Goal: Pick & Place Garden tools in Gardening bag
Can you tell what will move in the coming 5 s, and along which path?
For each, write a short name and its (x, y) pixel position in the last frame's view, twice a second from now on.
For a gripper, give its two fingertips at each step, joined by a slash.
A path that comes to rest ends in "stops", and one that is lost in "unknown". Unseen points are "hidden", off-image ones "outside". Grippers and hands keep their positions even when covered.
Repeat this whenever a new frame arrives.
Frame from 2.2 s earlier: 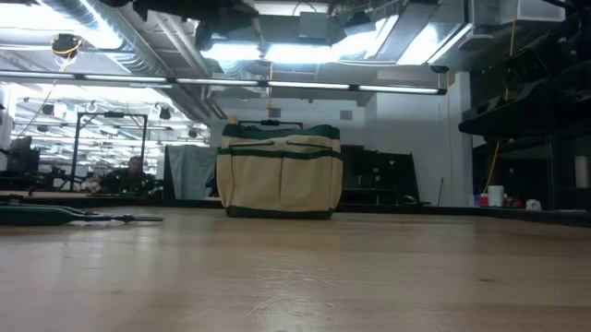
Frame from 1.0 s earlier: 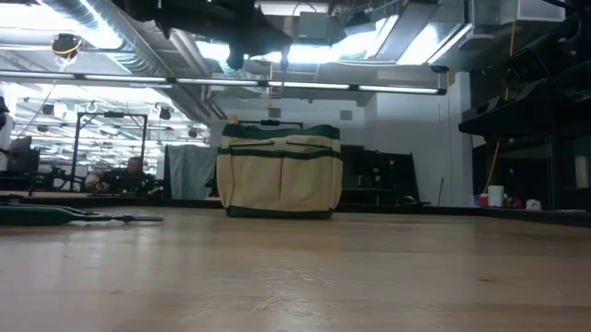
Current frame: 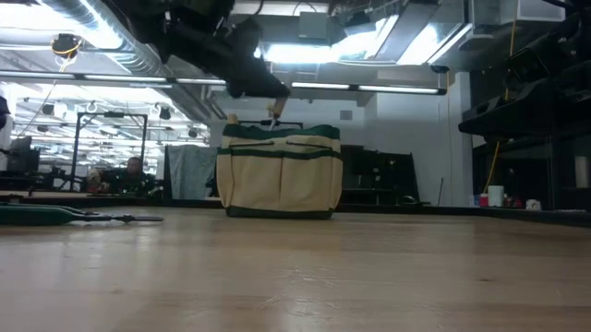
wooden-handled garden tool: (276, 113) (280, 132) (269, 143) (269, 145) (265, 146) hidden hidden hidden hidden hidden hidden
robot's left gripper: (285, 93)/(286, 91) (287, 120)/(289, 119) (279, 133)/(280, 132) (277, 135)/(278, 134) (275, 138)/(276, 137) (276, 136)/(277, 135) (280, 125)/(283, 122) (285, 71)/(288, 64) (276, 46)/(279, 36) (260, 29)/(259, 16) (169, 46)/(161, 29)

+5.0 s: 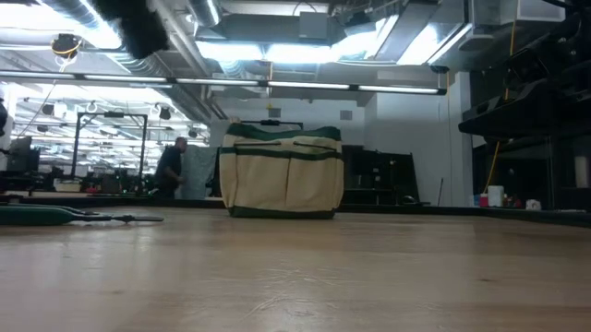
green-handled pruning shears: (66, 216) (66, 216) (66, 216) (66, 216) (66, 216) (64, 216) (62, 204) (86, 160) (132, 95) (158, 34) hidden
robot's left gripper: (169, 46)/(161, 29) (103, 94)/(96, 80) (50, 169)/(38, 164) (40, 193)/(25, 190) (40, 224)/(21, 228) (37, 226)/(33, 227) (45, 213)/(41, 213) (84, 168)/(81, 166) (124, 92)/(121, 88) outside outside

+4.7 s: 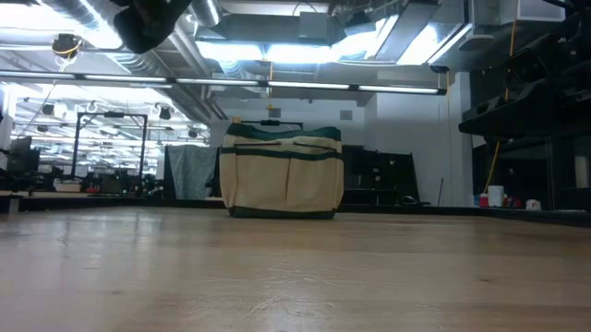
green-handled pruning shears: (168, 9) hidden (237, 2) (247, 7) (260, 27) (272, 55) (284, 82) (283, 97) (279, 108) (275, 119) hidden
robot's left gripper: outside outside outside outside (271, 4)/(271, 1) (282, 37)/(283, 35) (290, 75)/(290, 73) (288, 95)/(289, 92) (285, 102)/(286, 100) (276, 119)/(278, 117) (276, 119)/(278, 116)

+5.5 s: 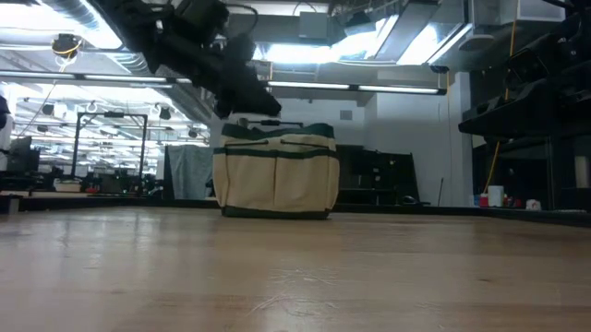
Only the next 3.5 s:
robot's left gripper: (276, 113)/(278, 109) (259, 53)/(262, 49) (239, 25)/(242, 20) (217, 23)/(215, 14) (196, 66)/(194, 58) (193, 83)/(192, 76) stops

